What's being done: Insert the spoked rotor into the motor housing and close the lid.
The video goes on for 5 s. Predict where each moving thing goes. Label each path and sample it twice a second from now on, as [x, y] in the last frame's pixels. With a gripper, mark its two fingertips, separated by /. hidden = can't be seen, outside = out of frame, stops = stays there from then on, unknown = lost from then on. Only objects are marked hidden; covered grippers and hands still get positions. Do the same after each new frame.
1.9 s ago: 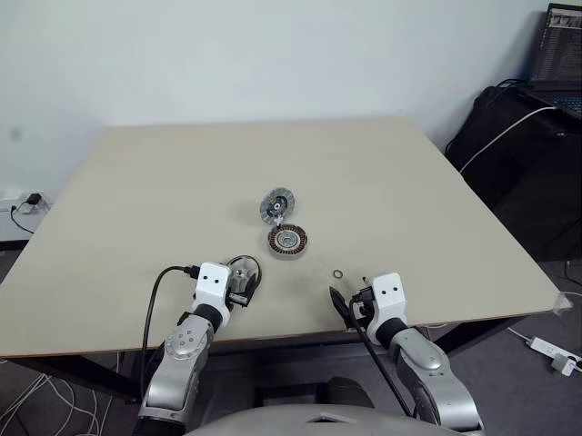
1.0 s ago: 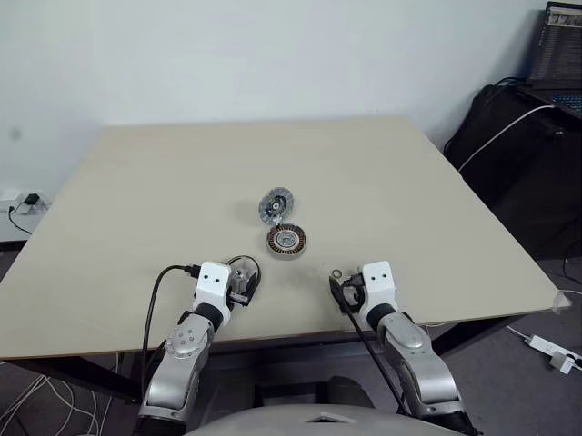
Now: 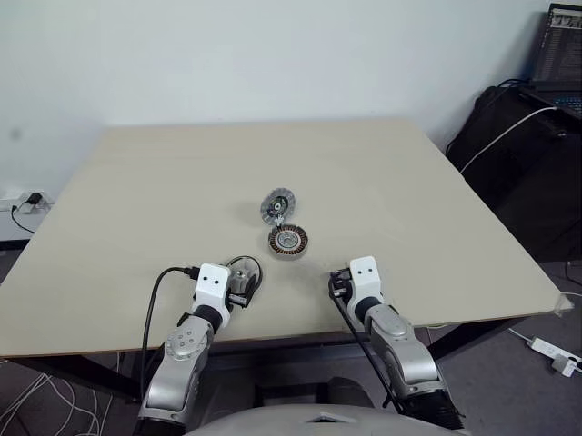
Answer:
right gripper: [334, 274]/[343, 272] [316, 238]/[323, 235] [282, 239]/[289, 236] [278, 239]/[286, 236] [275, 239]/[282, 236] [277, 231]/[284, 228] [275, 231]/[282, 228] [275, 235]/[283, 233] stops

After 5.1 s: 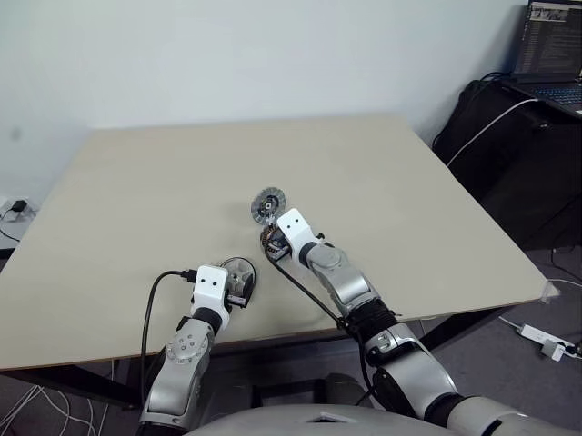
motor housing with copper coils: [280, 241] [280, 241] [280, 241] [280, 241] [280, 241] [280, 241] [280, 241] [280, 241] [282, 240] [288, 240] [301, 252]
round gray motor lid: [268, 206] [268, 206] [268, 206] [268, 206] [268, 206] [268, 206] [268, 206] [268, 206] [275, 206] [286, 205] [299, 215]
right gripper: [273, 239]/[280, 236] [276, 239]/[283, 236] [276, 238]/[284, 235] [272, 237]/[284, 232] [267, 235]/[284, 228] [267, 236]/[286, 226] [271, 244]/[288, 227] [275, 253]/[290, 229] [275, 256]/[289, 227] [278, 255]/[294, 226] [294, 268]/[306, 237]

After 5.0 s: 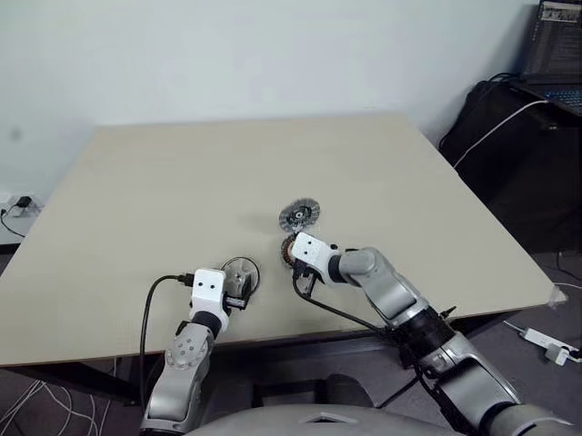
motor housing with copper coils: [301, 252] [294, 273] stops
round gray motor lid: [299, 215] [293, 233] stops
right gripper: [294, 268]/[306, 237] [287, 291]/[300, 258] [289, 282]/[299, 260] [291, 271]/[298, 263] [290, 270]/[296, 264] [289, 270]/[294, 265] [287, 271]/[293, 265] [287, 270]/[293, 264] [291, 271]/[296, 265] [284, 261]/[289, 256] [274, 255]/[278, 250]

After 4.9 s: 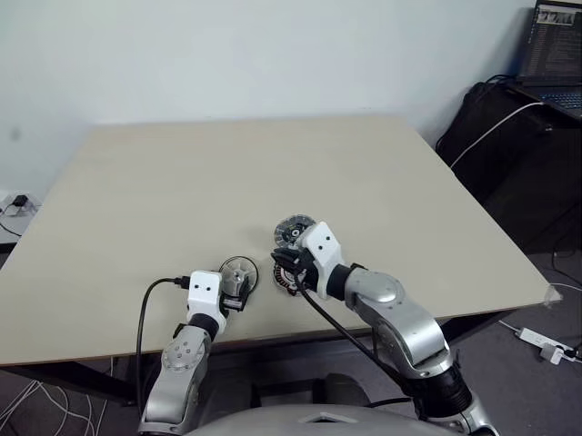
round gray motor lid: [296, 233] [296, 233] [296, 233] [297, 233] [297, 233] [298, 233] [299, 233] [301, 233] [305, 233] stops
spoked rotor: [238, 275] [241, 275] [243, 274] [235, 266] [277, 253] [287, 262] [294, 268] [299, 270] [296, 269] stops
left gripper: [224, 275]/[247, 276] [230, 276]/[246, 274] [236, 276]/[245, 272] [230, 267]/[236, 263] [269, 255]/[274, 252] [280, 261]/[285, 260] [287, 265]/[293, 265] [294, 262]/[301, 262] [290, 257]/[298, 256] [280, 261]/[296, 256] [267, 261]/[289, 254]
right gripper: [271, 254]/[276, 249] [286, 258]/[289, 253] [300, 261]/[303, 256] [302, 262]/[305, 257] [302, 261]/[306, 256] [311, 261]/[316, 255] [317, 261]/[322, 255] stops

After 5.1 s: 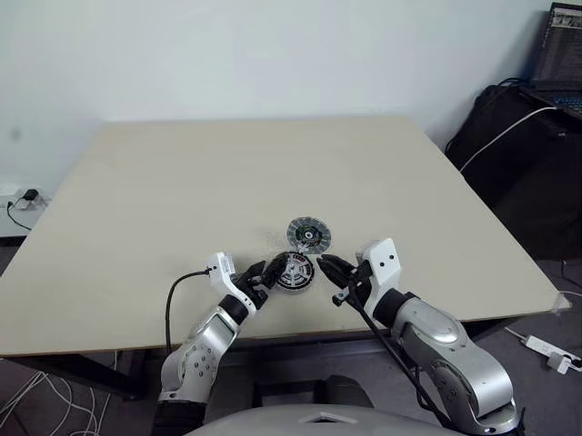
motor housing with copper coils: [294, 272] [292, 272] [291, 272] [291, 272] [291, 272] [295, 271] [298, 270] [308, 276] [303, 275] stops
round gray motor lid: [309, 235] [307, 235] [307, 235] [307, 235] [307, 235] [317, 237] [326, 241] [344, 253] [319, 240] stops
spoked rotor: [294, 270] [291, 270] [290, 270] [290, 270] [290, 270] [294, 268] [297, 266] [308, 273] [303, 272] stops
left gripper: [265, 261]/[287, 253] [246, 254]/[271, 253] [249, 264]/[267, 263] [253, 273]/[268, 270] [257, 282]/[270, 277] stops
right gripper: [316, 260]/[321, 254] [312, 261]/[316, 256] [306, 274]/[312, 257] [302, 288]/[311, 256] [297, 302]/[309, 256] [297, 294]/[306, 252] [296, 289]/[305, 252] [306, 295]/[317, 259] [288, 287]/[309, 260] [296, 296]/[310, 261] [295, 295]/[309, 260]

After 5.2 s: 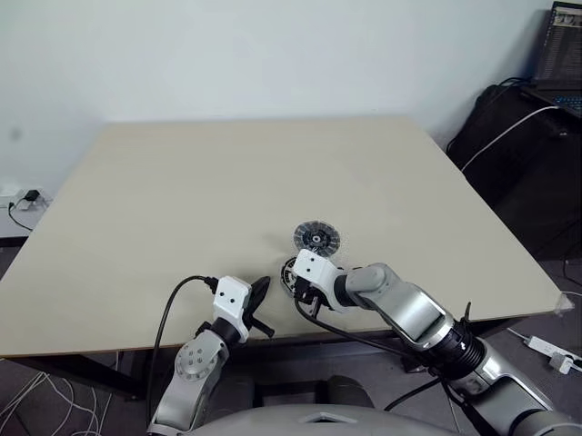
motor housing with copper coils: [301, 277] [298, 273] [295, 268] [291, 265] [288, 265] stops
round gray motor lid: [316, 239] [321, 241] [325, 244] [321, 241] [317, 240] [319, 243] [320, 243] [315, 244] [298, 250] [286, 257] [285, 257]
spoked rotor: [301, 275] [297, 270] [294, 265] [290, 262] [288, 262] [288, 263] [288, 263] [287, 263] hidden hidden hidden
right gripper: [295, 295]/[308, 260] [287, 288]/[308, 258] [280, 281]/[308, 257] [274, 274]/[306, 256] [270, 258]/[304, 243] [289, 221]/[321, 213] [314, 221]/[343, 215] [324, 249]/[343, 239] [296, 258]/[302, 251] [275, 265]/[279, 260] [277, 261]/[282, 256]

